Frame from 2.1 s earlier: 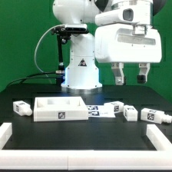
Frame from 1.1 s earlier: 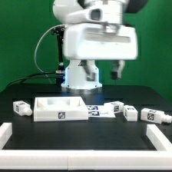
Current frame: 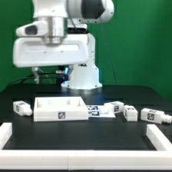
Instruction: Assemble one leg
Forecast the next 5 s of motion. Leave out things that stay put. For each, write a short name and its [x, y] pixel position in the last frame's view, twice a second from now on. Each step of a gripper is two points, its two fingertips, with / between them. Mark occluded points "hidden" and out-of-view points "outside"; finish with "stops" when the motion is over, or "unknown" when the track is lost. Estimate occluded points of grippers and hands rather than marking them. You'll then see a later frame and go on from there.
white square tabletop: [60, 109] [60, 109] [60, 109] [60, 109] [60, 109] [62, 109] [70, 109] [79, 110] [91, 116] [100, 126] [110, 134]
gripper: [41, 83]/[64, 81] [39, 86]/[61, 84] [27, 93]/[47, 92] [29, 97]/[49, 96] [31, 105]/[51, 105] [34, 105]/[48, 105] [42, 102]/[43, 102] [46, 98]/[48, 98] [63, 110]/[65, 110] [66, 117]/[68, 117] [75, 130]/[77, 130]

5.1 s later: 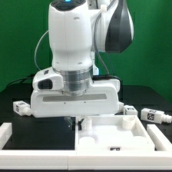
white square tabletop: [112, 135] [120, 140] [124, 140] stops
gripper: [75, 130]/[78, 130] [81, 135]/[83, 135] [85, 135]/[87, 135] [88, 116]/[111, 115] [103, 105]/[129, 104] [128, 105]/[152, 104] [123, 102]/[146, 102] [123, 99]/[146, 100] [123, 105]/[146, 106] [123, 111]/[145, 113] [121, 113]/[142, 115]

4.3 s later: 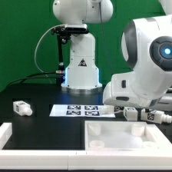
white table leg: [130, 113] [130, 113] [130, 113] [133, 107] [139, 98] [146, 77] [150, 93] [153, 101] [153, 110] [151, 116] [150, 122]
gripper: [124, 109]/[146, 111] [122, 113]/[143, 115] [123, 113]/[139, 115] [128, 104]/[138, 104] [134, 99]/[145, 100] [139, 77]/[151, 77] [144, 89]/[157, 88] [148, 94]/[161, 93] [147, 104]/[160, 103] [143, 109]/[156, 108] [145, 115]/[158, 114]

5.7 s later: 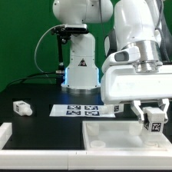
white table leg: [153, 126] [152, 128] [151, 130] [151, 130] [151, 129] [152, 128] [152, 128] [152, 128] [152, 128] [153, 128] [153, 128]
gripper: [147, 122]/[160, 121] [143, 123]/[162, 122] [135, 121]/[165, 119] [139, 123]/[170, 120] [144, 124]/[164, 122] [148, 122]/[162, 124] [156, 122]/[166, 125] [148, 123]/[169, 126] [142, 120]/outside [143, 123]/[168, 121] [148, 123]/[162, 123]

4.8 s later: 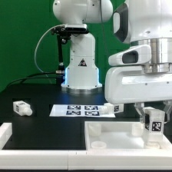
white table leg: [154, 128] [152, 129] [152, 129] [152, 129] [152, 129] [152, 129] [152, 129] [151, 129] [151, 130] [153, 131] [153, 131]
gripper: [148, 123]/[162, 122] [147, 123]/[162, 124] [147, 123]/[158, 126] [140, 122]/outside [139, 123]/[170, 121] [138, 125]/[165, 122] [145, 124]/[159, 124] [144, 125]/[156, 126] [145, 124]/[152, 127] [147, 123]/[162, 127] [142, 124]/outside

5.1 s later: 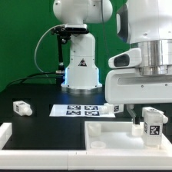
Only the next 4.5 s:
gripper: [141, 124]/outside [147, 125]/[163, 125] [148, 124]/[158, 127] [151, 124]/[161, 126] [140, 124]/[170, 125] [138, 126]/[169, 125] [147, 125]/[161, 126] [149, 124]/[156, 128] [144, 123]/[165, 127] [140, 124]/[170, 126]

